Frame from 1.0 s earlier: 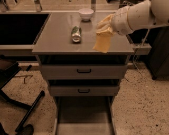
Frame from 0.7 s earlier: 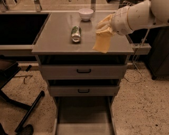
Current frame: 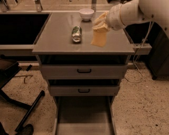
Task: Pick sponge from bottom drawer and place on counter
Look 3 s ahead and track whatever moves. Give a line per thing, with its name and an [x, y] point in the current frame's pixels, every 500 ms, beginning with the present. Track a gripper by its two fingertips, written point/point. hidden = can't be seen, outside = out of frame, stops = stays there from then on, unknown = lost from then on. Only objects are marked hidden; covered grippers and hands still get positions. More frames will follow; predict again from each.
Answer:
yellow sponge: [100, 36] [95, 35] [94, 34] [95, 33] [95, 33] [96, 38] [95, 39]
robot gripper: [93, 28]/[93, 23] [89, 29]/[89, 25] [88, 28]/[89, 24] [89, 27]/[90, 23] [89, 27]/[90, 23] [90, 34]/[92, 17] [91, 39]/[95, 10]

